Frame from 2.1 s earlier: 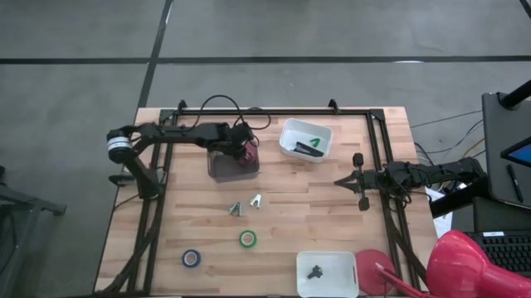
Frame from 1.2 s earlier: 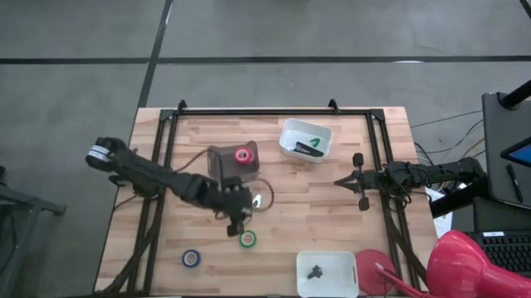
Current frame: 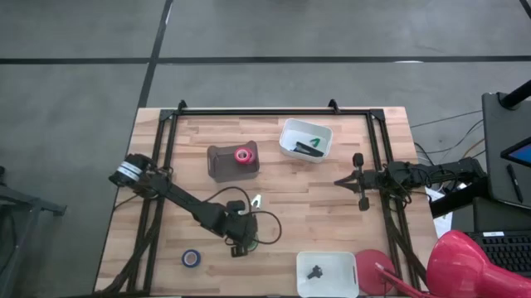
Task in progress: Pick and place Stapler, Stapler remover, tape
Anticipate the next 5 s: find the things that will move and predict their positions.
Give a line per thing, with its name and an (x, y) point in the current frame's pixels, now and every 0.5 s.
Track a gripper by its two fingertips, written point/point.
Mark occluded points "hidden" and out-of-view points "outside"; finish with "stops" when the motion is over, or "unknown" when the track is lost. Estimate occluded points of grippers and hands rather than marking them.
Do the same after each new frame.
green tape roll: (249, 242) (249, 242) (244, 206) (230, 163) hidden hidden hidden hidden (220, 168) stops
robot's left gripper: (250, 230)/(251, 237) (251, 229)/(251, 231) (242, 196)/(242, 199) (227, 153)/(228, 156) (220, 146)/(221, 148) (224, 154)/(226, 157) (226, 153)/(229, 159) (226, 175)/(228, 182) (205, 221)/(207, 228) (190, 246)/(193, 252) (187, 253)/(191, 258)

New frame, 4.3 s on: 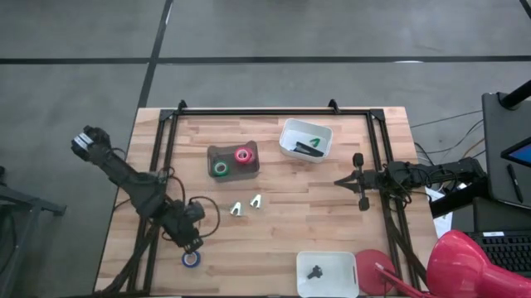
blue tape roll: (191, 258) (191, 258) hidden hidden (219, 196) (221, 162) (221, 158) (222, 166) stops
robot's left gripper: (195, 234)/(197, 240) (187, 249)/(190, 254) (185, 255)/(188, 262) (197, 245)/(198, 247) (221, 190)/(223, 192) (215, 147)/(218, 149) (221, 154)/(223, 156) (220, 162)/(222, 164) (222, 156)/(226, 161) (254, 169)/(256, 176) (255, 183)/(258, 189)

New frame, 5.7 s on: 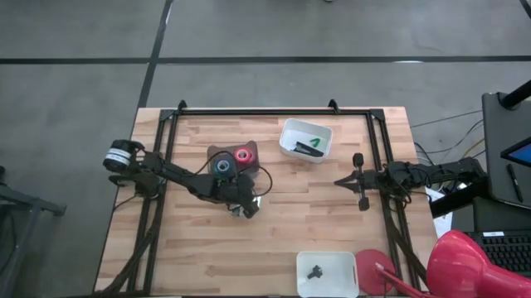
green tape roll: (220, 168) (220, 168) (220, 167) (221, 166) (221, 166) (222, 159) (220, 150) stops
blue tape roll: (222, 166) (222, 166) (223, 165) (223, 165) (224, 164) (224, 156) (222, 147) stops
bright red tape roll: (243, 155) (242, 155) (237, 156) (230, 156) (227, 153) (227, 147) (223, 137) stops
dark red tape roll: (246, 156) (246, 156) (246, 156) (246, 156) (246, 155) (246, 148) (245, 141) stops
gray plastic bin: (233, 161) (233, 161) (233, 161) (233, 161) (233, 160) (234, 154) (231, 145) stops
robot's left gripper: (254, 192)/(257, 196) (253, 199)/(255, 202) (254, 197)/(256, 201) (247, 209)/(249, 213) (239, 186)/(243, 189) (237, 172)/(241, 174) (238, 167)/(242, 170) (253, 189)/(257, 192) (253, 198)/(256, 201) stops

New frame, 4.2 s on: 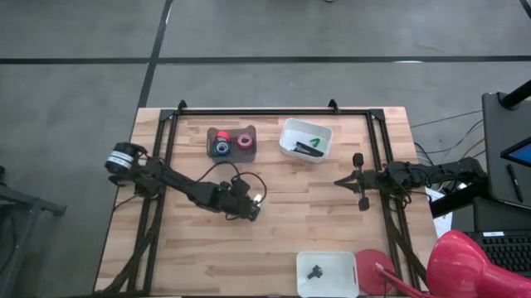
pale green staple remover: (256, 201) (256, 200) (263, 200) (279, 199) (288, 201) (299, 206) (302, 209) (300, 210) stops
robot's left gripper: (253, 199)/(256, 202) (254, 200)/(255, 201) (259, 199)/(259, 199) (276, 198)/(276, 198) (282, 199)/(282, 199) (295, 205)/(295, 205) (297, 205)/(297, 205) stops
robot's right gripper: (334, 183)/(334, 183) (334, 183)/(334, 183) (334, 183)/(334, 183) (334, 183)/(334, 183) (337, 181)/(337, 181) (336, 191)/(336, 191) (323, 207)/(320, 203) (304, 228)/(300, 220) (300, 226)/(298, 220) (300, 224)/(297, 218) (298, 220)/(297, 218)

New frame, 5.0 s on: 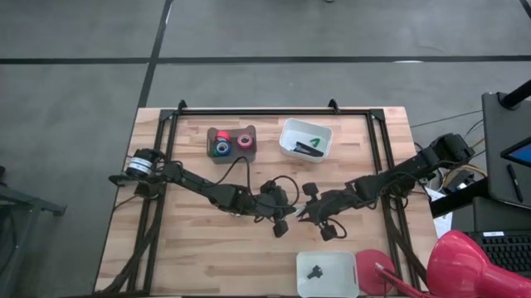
pale green staple remover: (300, 213) (301, 213) (316, 247) (325, 265) stops
robot's left gripper: (296, 209)/(296, 209) (296, 208)/(296, 209) (294, 209)/(295, 210) (292, 211)/(292, 212) (290, 210)/(291, 213) (287, 211)/(289, 216) (252, 207)/(255, 212) (235, 204)/(239, 208) (233, 206)/(236, 209) stops
robot's right gripper: (298, 220)/(297, 218) (299, 220)/(299, 220) (312, 249)/(312, 249) (326, 269)/(326, 269) (325, 266)/(325, 266) (329, 270)/(326, 266) (334, 267)/(328, 261) (330, 259)/(326, 255) stops

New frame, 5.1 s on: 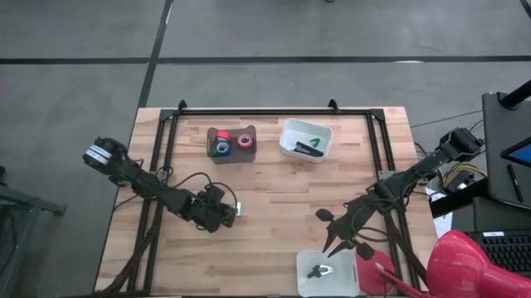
pale green staple remover: (236, 209) (245, 208) (253, 206) (271, 210) (289, 213) (295, 213) (295, 213) (294, 213) (294, 215) (309, 234) (323, 252)
robot's left gripper: (232, 209)/(235, 211) (235, 210)/(235, 210) (250, 205)/(250, 205) (268, 202)/(268, 202) (288, 209)/(288, 209) (292, 208)/(292, 208) (291, 208)/(291, 208) (291, 209)/(291, 209) (291, 208)/(292, 209) (290, 204)/(292, 209) (290, 201)/(293, 208)
robot's right gripper: (328, 257)/(324, 253) (321, 251)/(318, 247) (313, 240)/(311, 236) (305, 230)/(300, 217) (305, 229)/(300, 216) (304, 226)/(300, 215) (295, 229)/(292, 219) (295, 225)/(293, 220) (294, 222)/(294, 222) (302, 234)/(302, 234) (327, 265)/(327, 265)

